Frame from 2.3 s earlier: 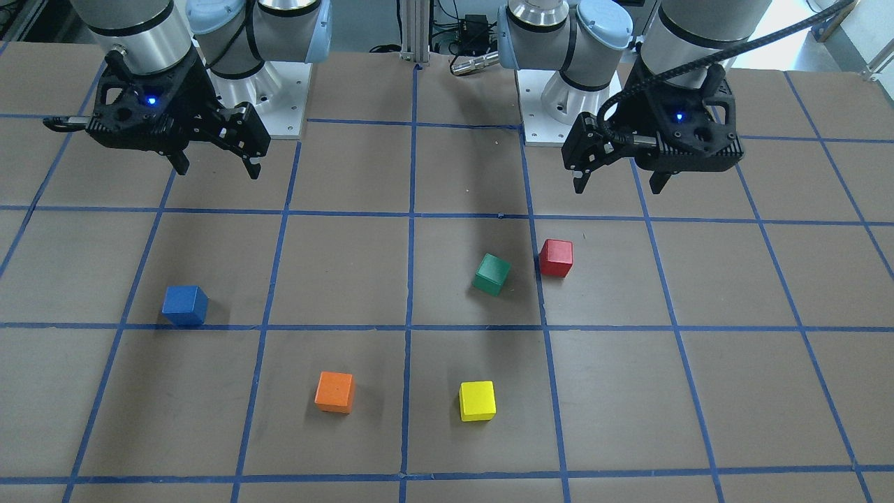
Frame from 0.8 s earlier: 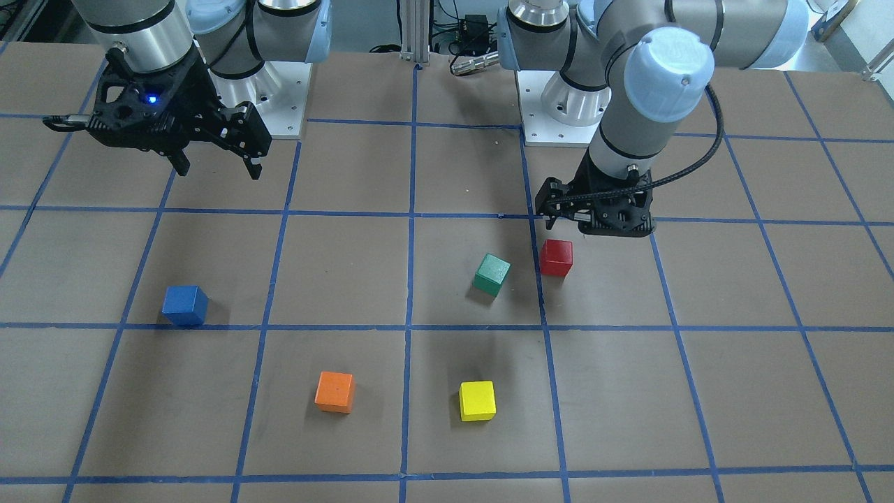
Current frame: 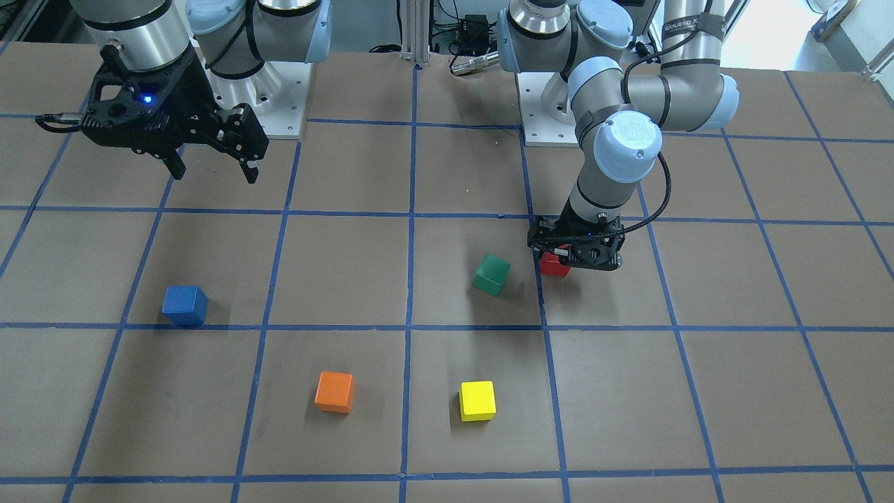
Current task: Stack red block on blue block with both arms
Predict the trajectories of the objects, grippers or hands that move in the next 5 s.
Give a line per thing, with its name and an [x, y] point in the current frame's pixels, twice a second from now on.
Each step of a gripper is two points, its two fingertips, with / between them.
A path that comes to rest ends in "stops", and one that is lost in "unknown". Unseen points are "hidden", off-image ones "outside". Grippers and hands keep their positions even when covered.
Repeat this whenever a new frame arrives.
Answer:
red block: [556, 257] [556, 261] [556, 264] [556, 270] [503, 287] [442, 304] [403, 317] stops
robot's left gripper: [598, 238]/[551, 234] [589, 235]/[551, 232] [583, 240]/[556, 238] [584, 248]/[554, 245] [518, 267]/[486, 266] [438, 280]/[407, 280] [431, 299]/[401, 299] [435, 298]/[403, 299] [474, 303]/[417, 302] [581, 242]/[513, 236] [639, 183]/[570, 182]
robot's right gripper: [252, 180]/[185, 176] [250, 182]/[183, 178] [247, 183]/[180, 179] [246, 183]/[178, 179] [246, 184]/[178, 180] [247, 184]/[179, 180] [247, 184]/[179, 180] [244, 183]/[176, 179] [223, 177]/[153, 172] [227, 182]/[159, 176] [262, 210]/[198, 207]

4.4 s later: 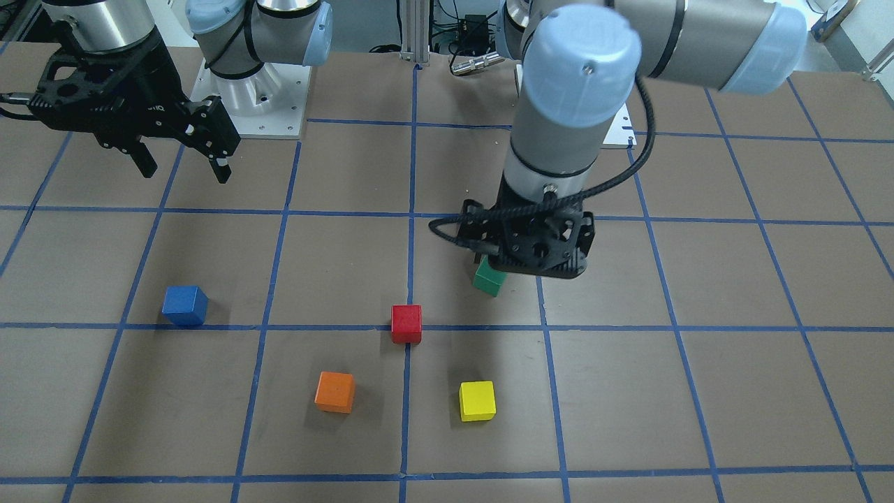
red block: [405, 323] [405, 323] [405, 323] [405, 323] [405, 323] [405, 323] [405, 323] [405, 323] [368, 312] [300, 292] [206, 270]
robot's left gripper: [553, 258]/[487, 252] [638, 191]/[567, 188] [638, 176]/[570, 179] [647, 177]/[579, 181] stops
robot's right gripper: [224, 180]/[156, 174] [249, 204]/[184, 200] [326, 228]/[265, 230] [375, 261]/[317, 264] [388, 294]/[334, 294] [420, 314]/[368, 315] [426, 318]/[376, 320] [420, 321]/[384, 322] [407, 318]/[376, 318] [315, 289]/[281, 285] [222, 266]/[188, 263]

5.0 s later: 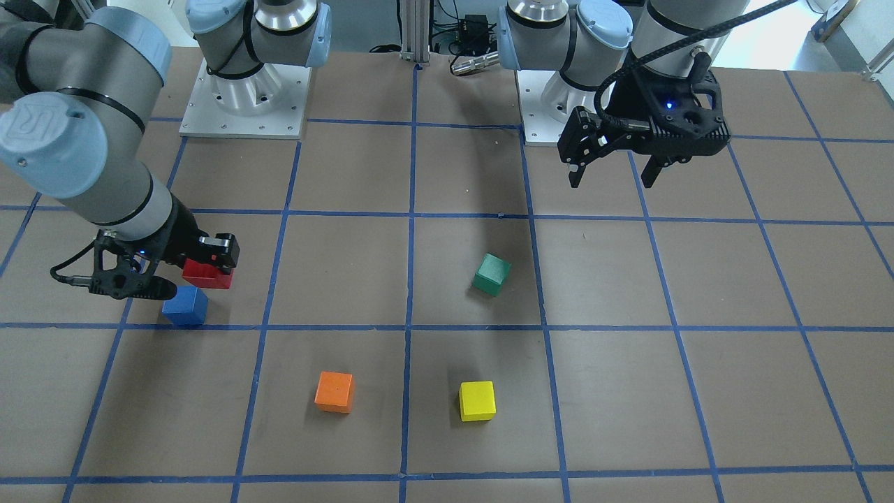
red block: [208, 270] [179, 273] [159, 277] [163, 284] [167, 287] stops
robot's right gripper: [228, 267]/[193, 265] [182, 260]/[149, 261] [178, 274]/[144, 277] [183, 281]/[150, 284] [187, 285]/[155, 289] [187, 286]/[154, 289] [188, 287]/[156, 290] [195, 284]/[143, 289] [178, 272]/[120, 272] [174, 216]/[112, 209] [224, 190]/[161, 179]

